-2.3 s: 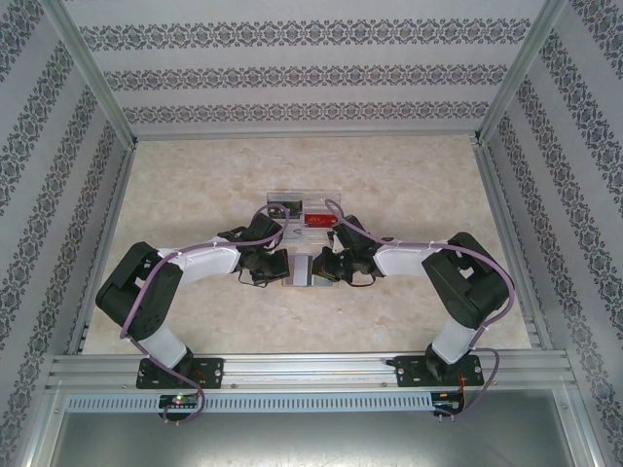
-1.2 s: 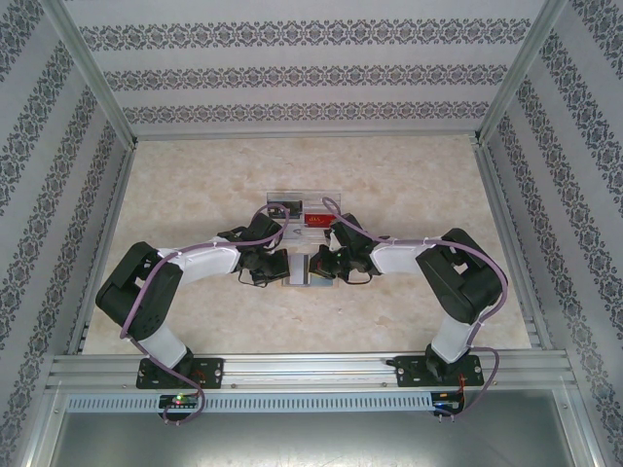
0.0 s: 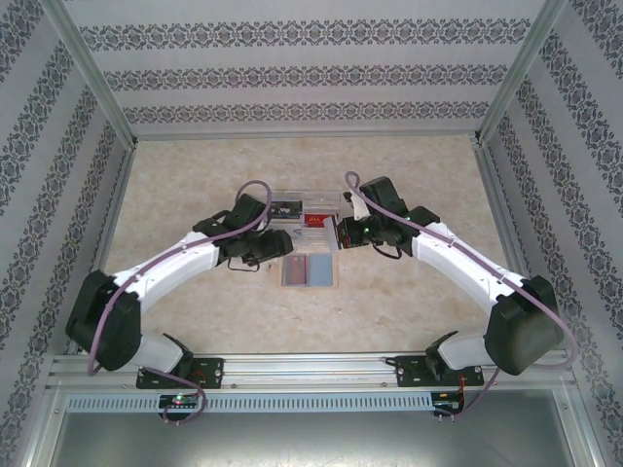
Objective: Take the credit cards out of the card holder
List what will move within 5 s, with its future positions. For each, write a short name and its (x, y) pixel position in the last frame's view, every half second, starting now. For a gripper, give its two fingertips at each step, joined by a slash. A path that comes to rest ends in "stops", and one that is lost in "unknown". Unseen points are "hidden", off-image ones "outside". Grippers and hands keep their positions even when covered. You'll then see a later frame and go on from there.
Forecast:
white card with black stripe: (332, 233) (310, 214) hidden hidden (287, 236) stops
robot's left gripper: (270, 255)/(288, 249) (208, 259)/(238, 240) (190, 272)/(220, 251) (187, 277)/(216, 255) (185, 279)/(215, 257) (186, 281)/(216, 259) (220, 265)/(240, 250) (268, 267)/(285, 260) (282, 275)/(297, 270) (283, 277)/(297, 274) (287, 276)/(304, 272)
robot's right gripper: (339, 235)/(340, 235) (307, 220)/(308, 220) (289, 230)/(289, 230) (288, 228)/(288, 228) (288, 227)/(288, 225) (288, 226)/(290, 218) (307, 214)/(314, 208) (344, 257)/(348, 257) (335, 268)/(340, 269) stops

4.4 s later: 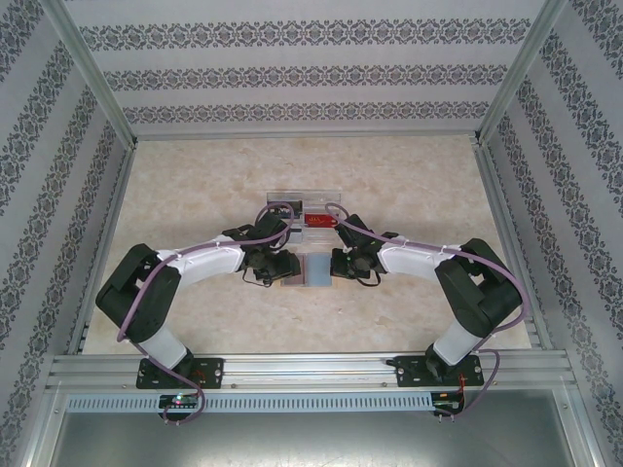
robot's left gripper: (283, 278)/(297, 274) (286, 277)/(301, 273) (293, 276)/(310, 271) (286, 271)/(302, 267) (282, 272)/(297, 268) (282, 274)/(297, 271) (277, 274)/(292, 270) (281, 277)/(296, 273) (285, 277)/(300, 272) (280, 272)/(296, 268) (279, 274)/(295, 270)

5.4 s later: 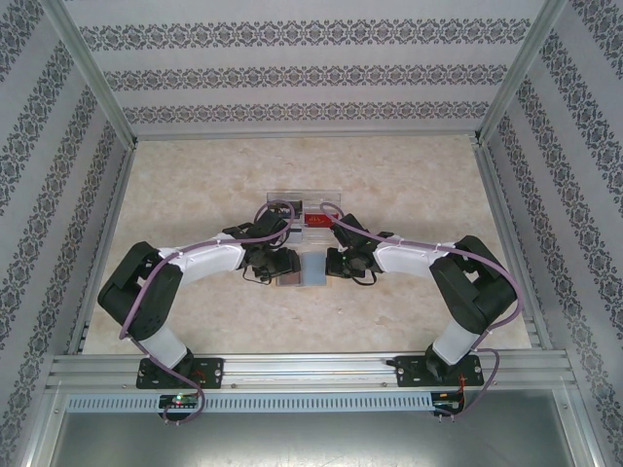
robot's left gripper: (279, 274)/(295, 270) (278, 274)/(294, 270) (283, 275)/(303, 269) (282, 274)/(312, 266) (283, 268)/(312, 261) (278, 268)/(286, 266) (278, 274)/(284, 272) stops
robot's right gripper: (330, 271)/(331, 271) (330, 270)/(331, 271) (329, 270)/(331, 271) (329, 270)/(331, 271) (328, 270)/(332, 271) (312, 259)/(316, 260) (302, 269)/(305, 270) (301, 271)/(302, 271) (309, 272)/(309, 272) (307, 268)/(310, 269) (301, 268)/(304, 269)

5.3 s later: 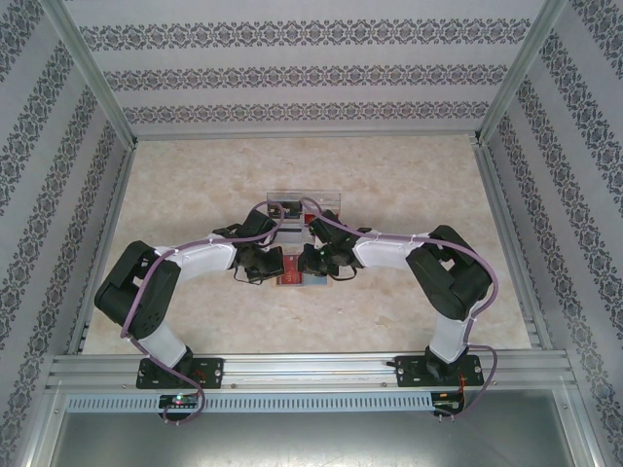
red credit card: (291, 270) (291, 270) (295, 269) (294, 269) (293, 269) (302, 267) (310, 266) (311, 263) (315, 249) (313, 226) (311, 220)
robot's left gripper: (280, 273)/(281, 273) (280, 274)/(281, 273) (278, 274)/(283, 272) (278, 274)/(281, 273) (278, 274)/(281, 273) (278, 274)/(281, 273) (276, 273)/(286, 270) (271, 270)/(290, 264) (264, 259)/(294, 249) (239, 243)/(269, 230) (222, 246)/(252, 232)
robot's right gripper: (300, 269)/(304, 270) (300, 270)/(301, 270) (305, 269)/(306, 269) (305, 269)/(308, 270) (303, 269)/(304, 269) (318, 268)/(318, 268) (319, 267)/(320, 267) (320, 261)/(320, 261) (322, 251)/(323, 251) (322, 222)/(322, 222) (324, 220)/(324, 220)

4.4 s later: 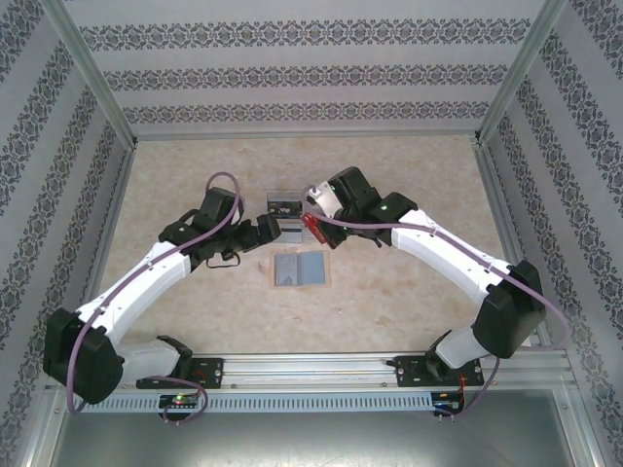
robot's left gripper: (246, 245)/(276, 232) (223, 246)/(253, 231) (219, 250)/(249, 235) (216, 251)/(246, 236) (215, 251)/(245, 236) (215, 251)/(245, 236) (214, 253)/(245, 238) (216, 255)/(246, 241) (233, 261)/(254, 249) (265, 271)/(280, 265) (273, 274)/(286, 269)
robot's right gripper: (322, 227)/(322, 227) (324, 219)/(324, 219) (321, 219)/(321, 219) (318, 219)/(318, 219) (322, 216)/(322, 215) (327, 218)/(327, 217) (324, 217)/(325, 211) (323, 210)/(327, 202) (324, 230)/(331, 227) (331, 268)/(335, 267) (330, 274)/(330, 274)

